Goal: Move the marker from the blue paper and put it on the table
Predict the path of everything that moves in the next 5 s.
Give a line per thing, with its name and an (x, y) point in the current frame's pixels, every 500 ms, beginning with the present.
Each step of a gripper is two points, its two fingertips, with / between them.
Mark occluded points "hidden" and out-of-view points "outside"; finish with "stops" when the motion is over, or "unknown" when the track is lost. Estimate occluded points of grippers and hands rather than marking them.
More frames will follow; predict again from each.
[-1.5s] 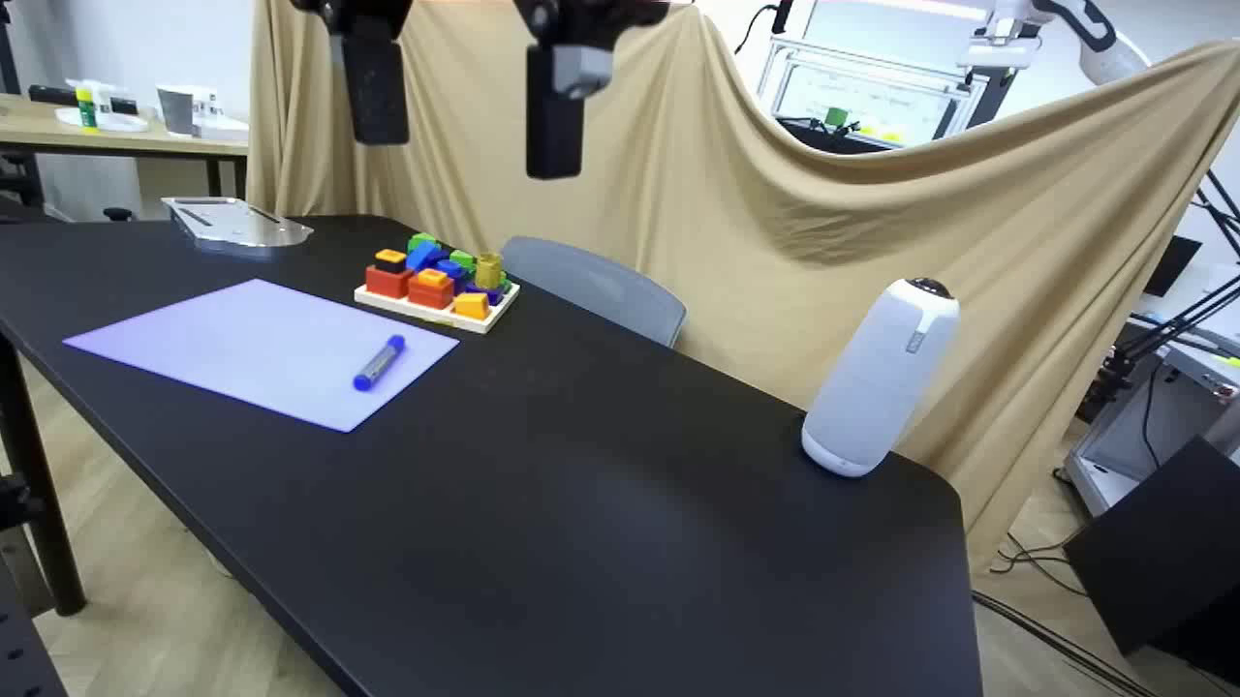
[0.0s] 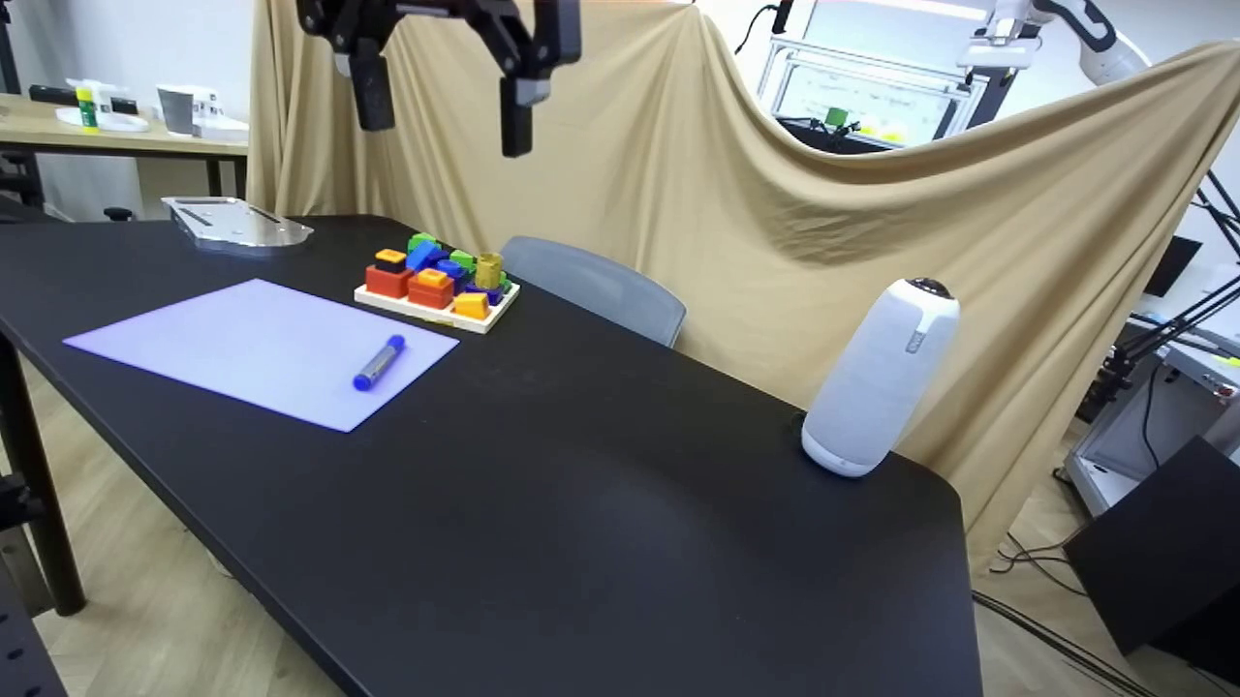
blue-capped marker: (380, 362) (380, 362) (380, 362) (380, 362) (380, 362) (380, 362) (380, 362) (389, 362) (404, 362) (419, 362) (457, 381)
gripper: (511, 150)/(384, 128) (380, 193)/(266, 161) (383, 205)/(272, 177) (401, 255)/(310, 241) (398, 307)/(319, 295) (411, 322)/(334, 311) (420, 350)/(351, 339) (397, 358)/(354, 351) (393, 352)/(379, 349) (424, 352)/(410, 349) (489, 372)/(476, 368)

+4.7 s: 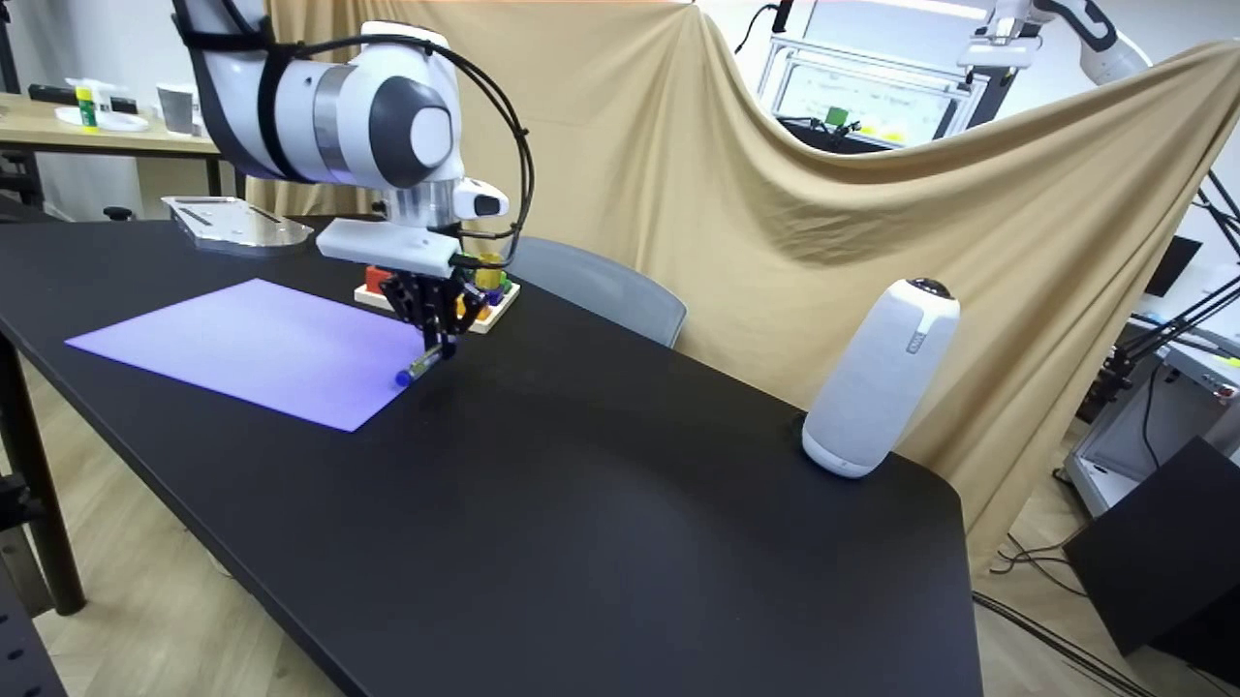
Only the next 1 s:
blue-capped marker: (424, 362) (473, 391) (478, 415)
gripper: (447, 354)/(434, 352) (499, 385)/(486, 381) (503, 417)/(490, 409)

